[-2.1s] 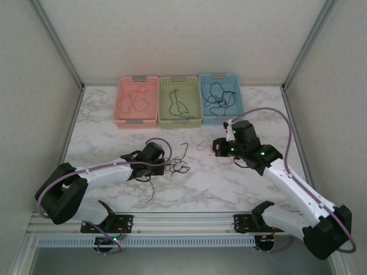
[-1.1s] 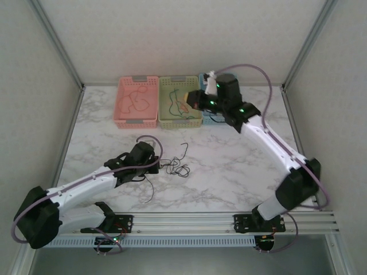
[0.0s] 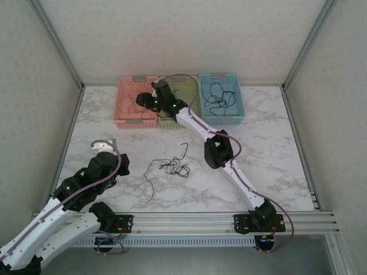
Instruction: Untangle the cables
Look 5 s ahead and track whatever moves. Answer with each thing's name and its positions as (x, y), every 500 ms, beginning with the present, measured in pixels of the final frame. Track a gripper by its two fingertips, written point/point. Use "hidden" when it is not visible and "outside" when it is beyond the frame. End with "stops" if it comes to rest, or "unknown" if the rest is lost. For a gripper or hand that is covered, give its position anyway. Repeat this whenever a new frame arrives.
long black cable: (166, 172) (166, 172) (166, 172) (166, 172) (166, 172) (166, 172) (163, 168) (159, 163) (155, 158) stops
short black cable: (178, 162) (178, 162) (178, 162) (178, 162) (178, 162) (178, 162) (176, 162) (173, 164) (170, 165) (164, 166) (164, 167)
short black cable: (177, 168) (177, 168) (177, 168) (177, 168) (177, 168) (177, 168) (175, 169) (171, 171) (167, 172) (163, 173) (163, 173)
robot's left gripper: (121, 154)/(121, 154) (126, 157)/(128, 156) (139, 167)/(144, 166) (143, 173)/(150, 172) (136, 169)/(148, 166) (132, 175)/(146, 172) (136, 176)/(139, 175) (142, 152)/(142, 152) (128, 140)/(128, 140) (131, 144)/(132, 144) (131, 145)/(131, 145)
robot's right gripper: (137, 98)/(143, 101) (140, 88)/(149, 89) (180, 126)/(189, 126) (193, 162)/(202, 163) (186, 166)/(196, 166) (186, 167)/(193, 168) (186, 164)/(191, 165) (185, 161)/(193, 161) (183, 161)/(192, 161) (173, 156)/(181, 156) (170, 161)/(173, 161)

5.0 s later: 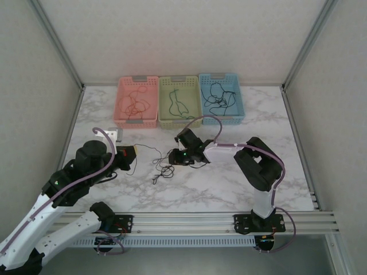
long black cable: (154, 159) (158, 156) (162, 154) (142, 152) (95, 146) (164, 131) (200, 84) (219, 78) (218, 92) (217, 105) (217, 105)
short black cable: (164, 167) (200, 159) (235, 151) (236, 154) (236, 155) (234, 155) (233, 156) (232, 156) (231, 156) (231, 156) (229, 154)
short black cable: (163, 173) (195, 165) (227, 156) (230, 159) (229, 159) (227, 159) (225, 160) (224, 160) (224, 160) (224, 160) (221, 158)
robot's left gripper: (131, 145)/(131, 145) (116, 146)/(116, 146) (96, 147)/(96, 147) (78, 143)/(78, 143) (82, 133)/(82, 133) (133, 104)/(133, 104) (191, 51)/(191, 51) (206, 48)/(206, 48) (209, 79)/(209, 79) (216, 88)/(217, 88) (212, 90)/(221, 90)
robot's right gripper: (170, 161)/(173, 161) (193, 150)/(193, 150) (243, 148)/(243, 148) (248, 151)/(248, 151) (248, 153)/(248, 153) (245, 152)/(245, 152) (244, 153)/(244, 153) (242, 154)/(242, 154) stops

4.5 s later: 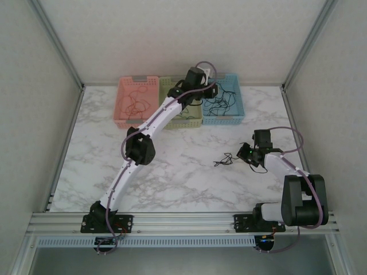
short black cable: (231, 156) (229, 154) (224, 152) (208, 156) (201, 161) (201, 161) (201, 161) (207, 160) (224, 158) (222, 158) (220, 157)
short black cable: (224, 160) (221, 158) (215, 158) (201, 164) (194, 169) (194, 169) (194, 169) (200, 168) (218, 169) (213, 168) (207, 167)
robot's left gripper: (216, 88)/(217, 88) (212, 90)/(221, 90) (193, 110)/(201, 112) (169, 166)/(179, 165) (178, 162)/(188, 163) (188, 165)/(196, 167) (191, 168)/(194, 169) (185, 163)/(185, 163) (144, 152)/(144, 152) (158, 160)/(164, 160) (191, 169)/(201, 171)
robot's right gripper: (241, 154)/(241, 154) (240, 155)/(240, 155) (235, 148)/(235, 148) (214, 152)/(214, 152) (207, 156)/(207, 156) (207, 155)/(207, 155) (207, 156)/(207, 156) (210, 156)/(210, 156) (234, 155)/(234, 155) (231, 155)/(231, 155) (229, 154)/(229, 154)

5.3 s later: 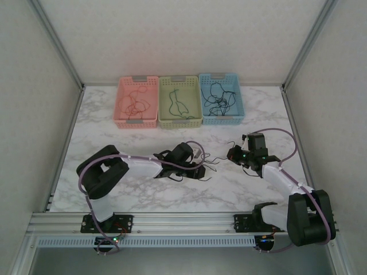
short black cable: (219, 157) (217, 157) (229, 155) (230, 140) (232, 102) (223, 97) (216, 100) stops
short black cable: (204, 166) (197, 163) (161, 136) (162, 142) (162, 144) (163, 147) (165, 147) (172, 147) (178, 149) (182, 149) (186, 147)
robot's left gripper: (196, 170)/(204, 171) (188, 164)/(188, 164) (139, 145)/(139, 145) (139, 149)/(139, 149) (141, 150)/(141, 150) (141, 152)/(142, 152) (143, 152)/(143, 152) (151, 148)/(151, 148) (158, 148)/(158, 148) (161, 149)/(161, 149) (153, 148)/(165, 149)
robot's right gripper: (229, 154)/(229, 154) (230, 155)/(230, 155) (241, 154)/(241, 154) (239, 150)/(239, 150) (247, 98)/(247, 98) (236, 91)/(238, 92) (224, 90)/(232, 93) (205, 109)/(214, 109) (179, 147)/(185, 140) (172, 150)/(176, 145) (175, 146)/(175, 146)

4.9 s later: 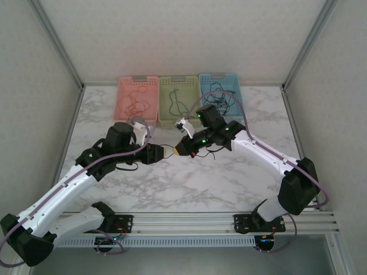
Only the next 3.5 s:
short black cable: (183, 151) (196, 130) (208, 109) (216, 97) stops
robot's left gripper: (158, 149)/(163, 149) (122, 145)/(143, 143) (116, 149)/(138, 145) (113, 149)/(134, 143) (97, 149)/(118, 140) (89, 143)/(109, 134) (99, 137)/(119, 133) (100, 136)/(120, 131)
robot's right gripper: (174, 150)/(174, 150) (218, 100)/(218, 100) (223, 85)/(224, 85) (217, 83)/(225, 87) (231, 106)/(242, 109) (252, 139)/(266, 143) (251, 137)/(262, 139) (245, 133)/(265, 136)

